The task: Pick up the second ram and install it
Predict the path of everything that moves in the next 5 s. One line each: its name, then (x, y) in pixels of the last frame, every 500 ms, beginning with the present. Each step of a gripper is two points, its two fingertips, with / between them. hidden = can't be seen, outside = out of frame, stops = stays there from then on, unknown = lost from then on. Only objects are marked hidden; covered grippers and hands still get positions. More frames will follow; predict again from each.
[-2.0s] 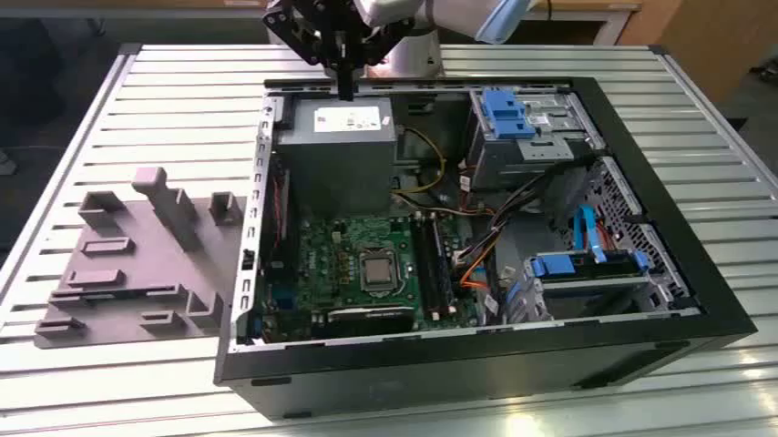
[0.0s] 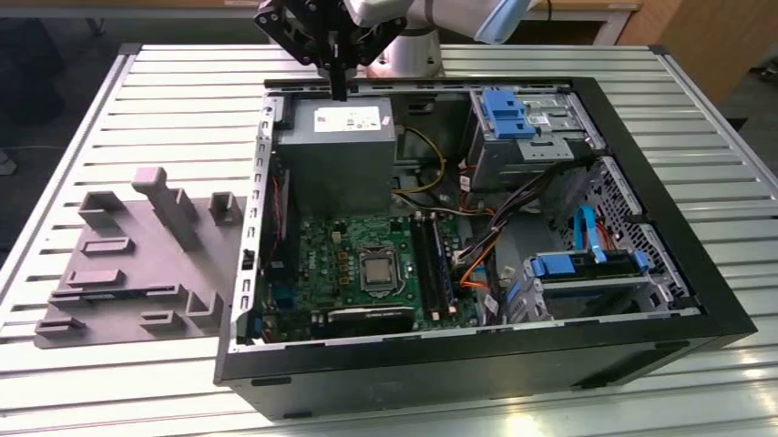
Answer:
gripper: (342, 97)/(341, 97) (340, 97)/(339, 97) (338, 97)/(337, 97) (335, 97)/(335, 97) (333, 97)/(333, 97) (332, 97)/(331, 97) (330, 97)/(329, 97) (328, 97)/(327, 97) (325, 97)/(324, 97) stops

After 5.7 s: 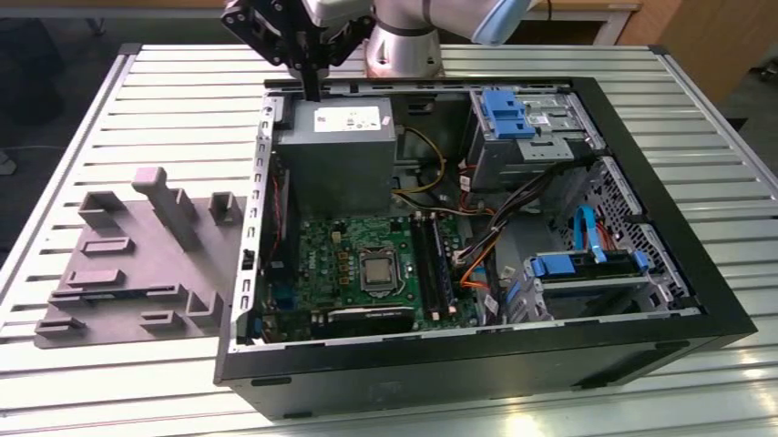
gripper: (316, 97)/(316, 97) (314, 97)/(313, 97) (311, 97)/(311, 97) (309, 97)/(308, 97) (306, 98)/(305, 98) (303, 98)/(302, 98) (299, 98)/(299, 98) (296, 98)/(296, 98) (293, 98)/(293, 98) stops

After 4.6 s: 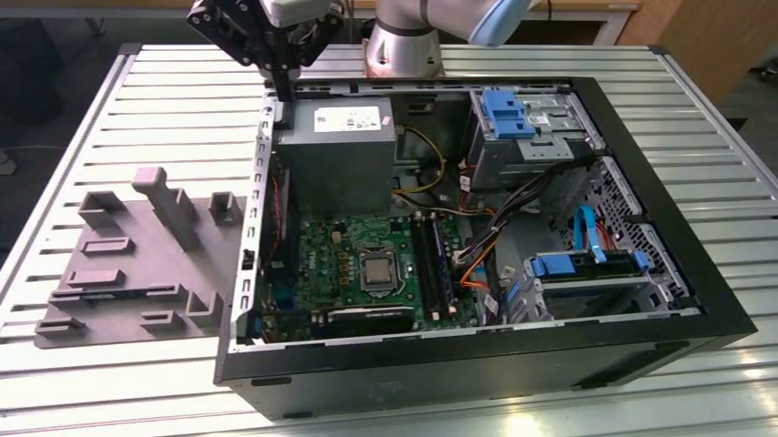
gripper: (290, 98)/(289, 98) (287, 98)/(286, 98) (283, 98)/(283, 98) (280, 98)/(280, 98) (277, 98)/(276, 98) (273, 98)/(273, 98) (270, 98)/(269, 98) (266, 98)/(266, 98) (262, 99)/(262, 99) (259, 99)/(258, 99) (255, 99)/(254, 99)

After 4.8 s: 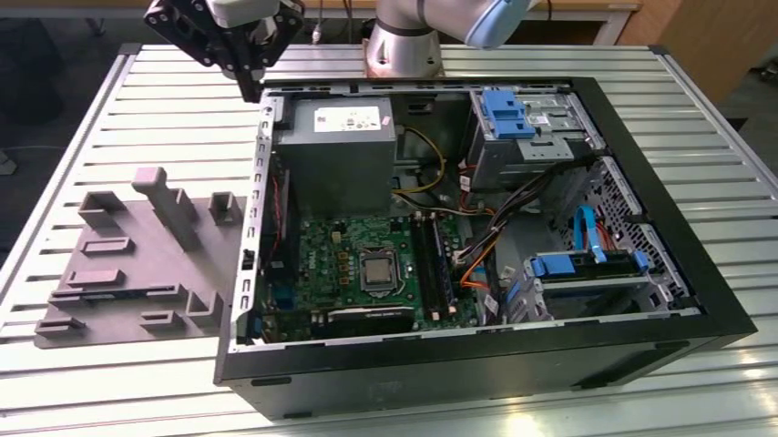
gripper: (256, 99)/(256, 99) (252, 99)/(252, 99) (249, 99)/(248, 99) (246, 99)/(246, 99) (243, 99)/(243, 99) (241, 99)/(240, 99) (238, 99)/(238, 99) (237, 99)/(236, 99) (234, 99)/(234, 99) stops

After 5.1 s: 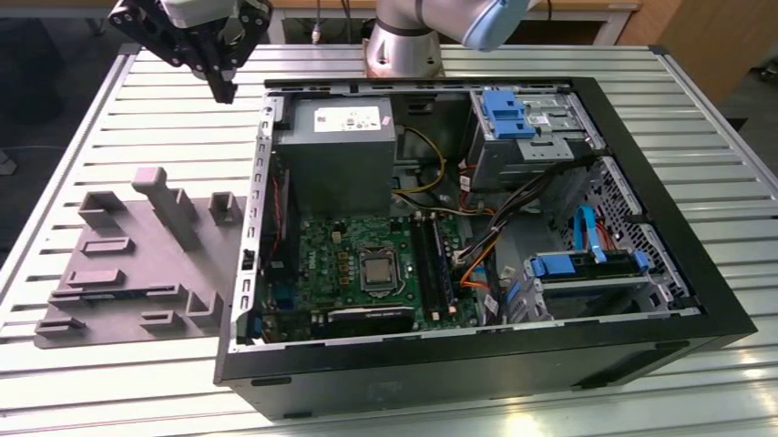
gripper: (229, 99)/(229, 99) (227, 99)/(226, 99) (223, 100)/(223, 100) (220, 100)/(219, 100) (217, 100)/(217, 100) (214, 100)/(213, 100) (210, 100)/(210, 100) (207, 100)/(206, 100) (202, 100)/(202, 100) (199, 100)/(198, 100) (195, 100)/(194, 100)

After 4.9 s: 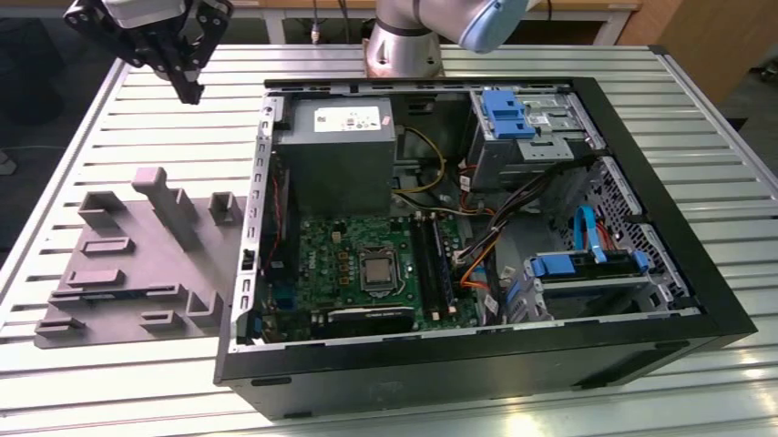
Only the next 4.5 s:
gripper: (196, 100)/(195, 100) (192, 100)/(191, 100) (189, 100)/(188, 100) (185, 100)/(185, 100) (182, 101)/(181, 101) (178, 101)/(177, 101) (174, 101)/(173, 101) (169, 101)/(169, 101) (165, 101)/(165, 101) (161, 101)/(161, 101)

